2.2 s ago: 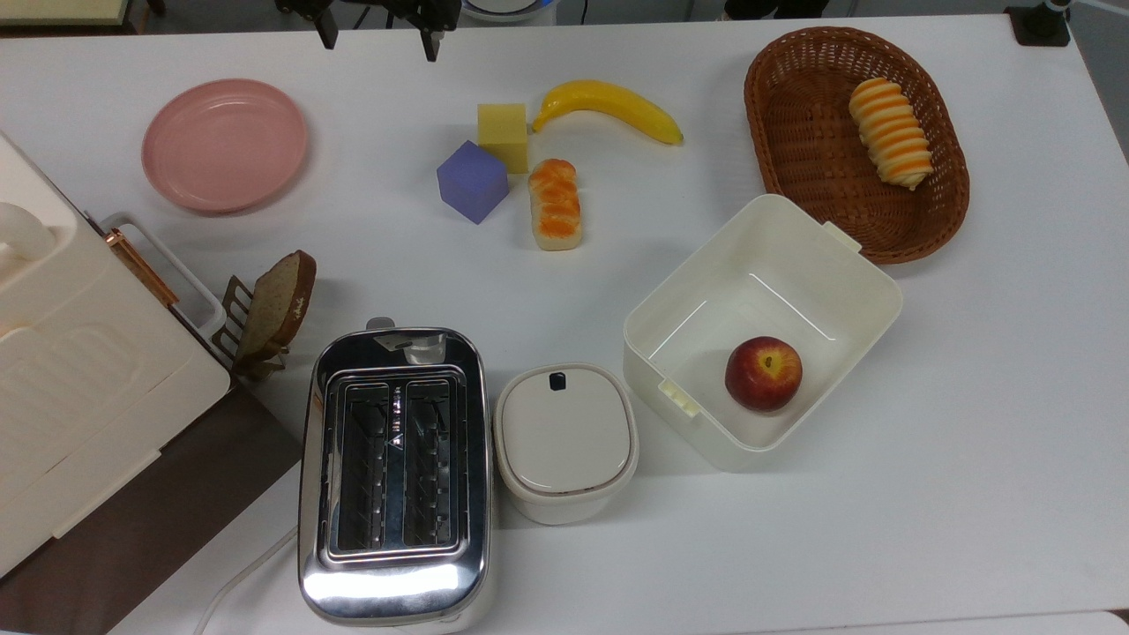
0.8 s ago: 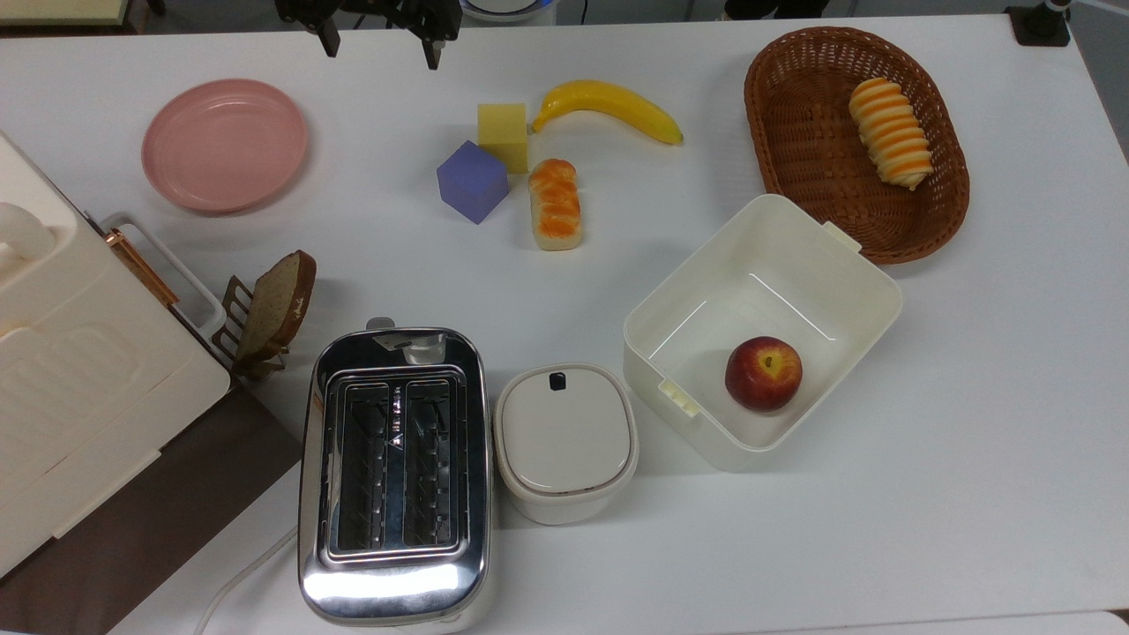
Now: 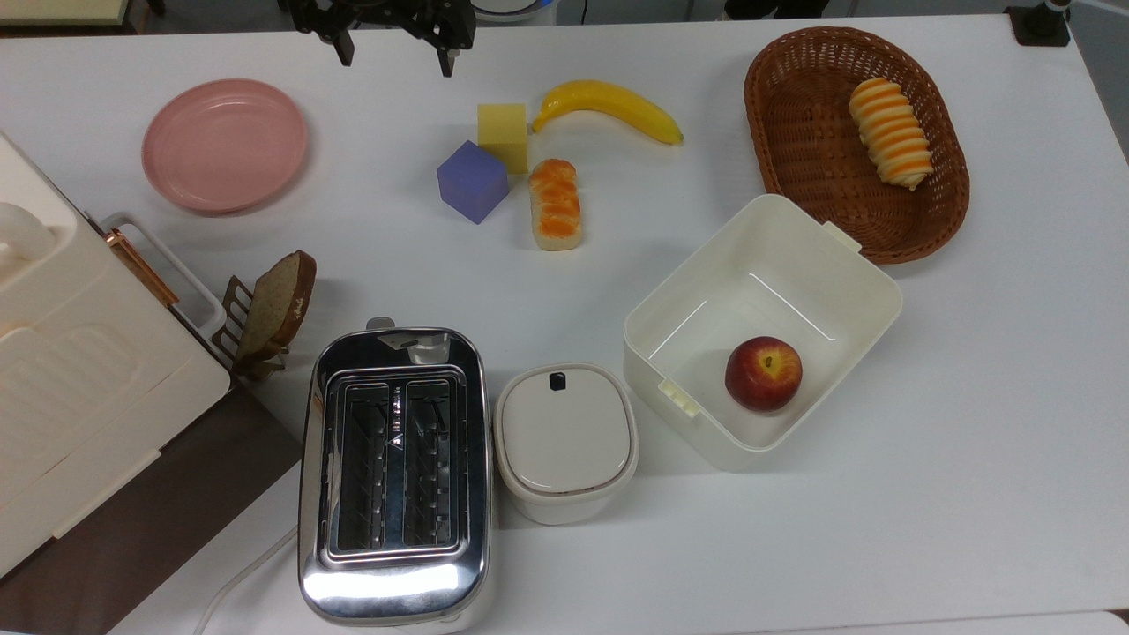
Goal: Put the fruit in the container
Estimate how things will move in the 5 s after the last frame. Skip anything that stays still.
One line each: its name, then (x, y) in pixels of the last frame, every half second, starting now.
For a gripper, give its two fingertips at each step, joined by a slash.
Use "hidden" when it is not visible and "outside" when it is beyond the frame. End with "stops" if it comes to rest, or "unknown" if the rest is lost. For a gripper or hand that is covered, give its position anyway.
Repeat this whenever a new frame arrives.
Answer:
gripper: (353, 59)/(444, 69) (381, 72)/(469, 71) (456, 73)/(527, 41) (536, 77)/(582, 22) (573, 119)/(608, 66) (576, 120)/(610, 70) (586, 107)/(623, 58) (588, 77)/(621, 27) (590, 80)/(620, 30) (598, 113)/(621, 72) (621, 114)/(639, 88)

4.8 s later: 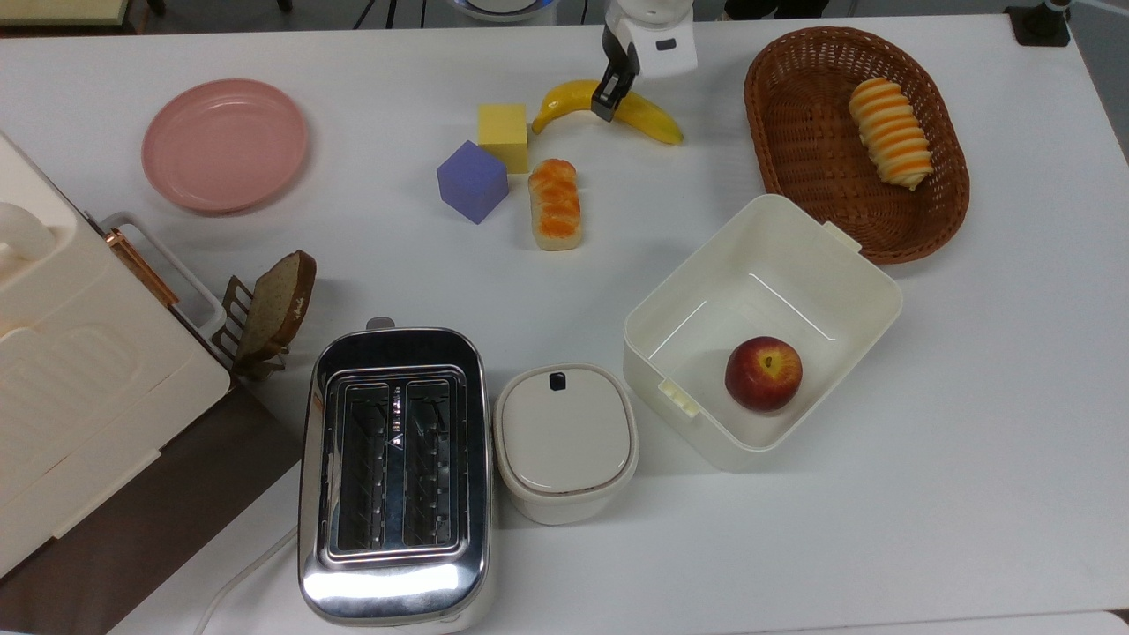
yellow banana: (609, 104) (609, 104) (609, 104) (609, 104) (609, 104) (623, 108) (679, 109) (715, 187) (719, 272) (720, 325) (732, 342)
gripper: (605, 115)/(624, 85) (641, 103)/(662, 77) (615, 114)/(652, 67) (603, 109)/(636, 63) (607, 115)/(634, 78) (623, 118)/(636, 102) (684, 119)/(703, 106) (728, 202)/(757, 200) (717, 260)/(761, 272) (682, 236)/(772, 265) (541, 109)/(630, 133)

